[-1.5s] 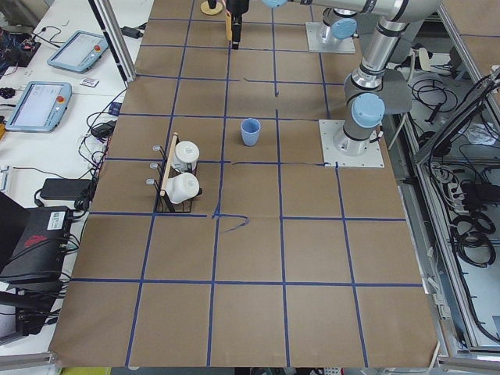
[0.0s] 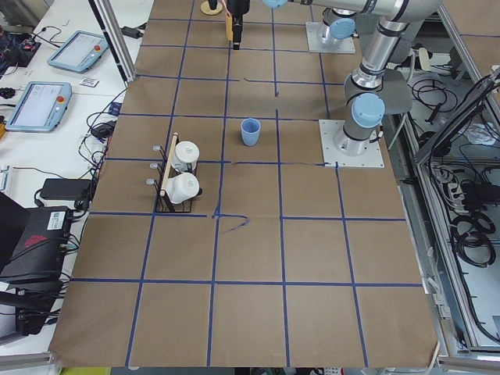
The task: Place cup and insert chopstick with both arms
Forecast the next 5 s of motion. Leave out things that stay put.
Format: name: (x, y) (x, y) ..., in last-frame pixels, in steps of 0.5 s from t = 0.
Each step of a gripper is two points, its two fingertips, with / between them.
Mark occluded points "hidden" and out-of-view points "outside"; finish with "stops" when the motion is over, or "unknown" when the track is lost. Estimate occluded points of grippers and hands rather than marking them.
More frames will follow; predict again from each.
light blue cup: (250, 132) (250, 132) (250, 132) (250, 132) (250, 132) (249, 131) (238, 122) (224, 105) (209, 84) (200, 72) (197, 69)
right gripper: (236, 49)/(236, 45) (240, 67)/(240, 62) (244, 84)/(243, 80) (248, 104)/(247, 99) (252, 128)/(251, 122) (251, 126)/(250, 123) (238, 114)/(237, 111) (224, 96)/(223, 93) (208, 74)/(207, 71) (200, 63)/(199, 60) (197, 61)/(197, 58)

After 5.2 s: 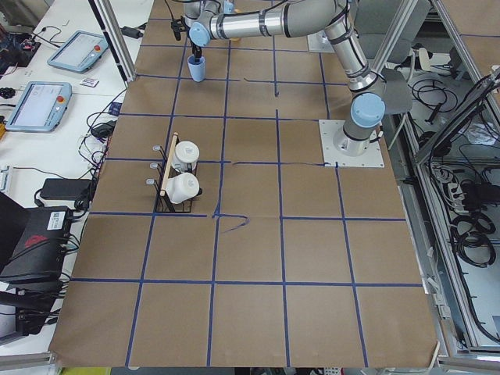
pink chopstick: hidden hidden hidden hidden (196, 24) (195, 32) (194, 44) (194, 52) stops
right gripper: (197, 63)/(197, 57) (205, 51)/(205, 46) (215, 47)/(215, 43) (226, 49)/(225, 45) (236, 51)/(236, 47) (240, 52)/(240, 48) stops
left gripper: outside outside outside outside (193, 4)/(193, 2) (192, 11)/(192, 9) (190, 24)/(190, 21) (189, 33)/(189, 29) (190, 37)/(190, 32) outside outside

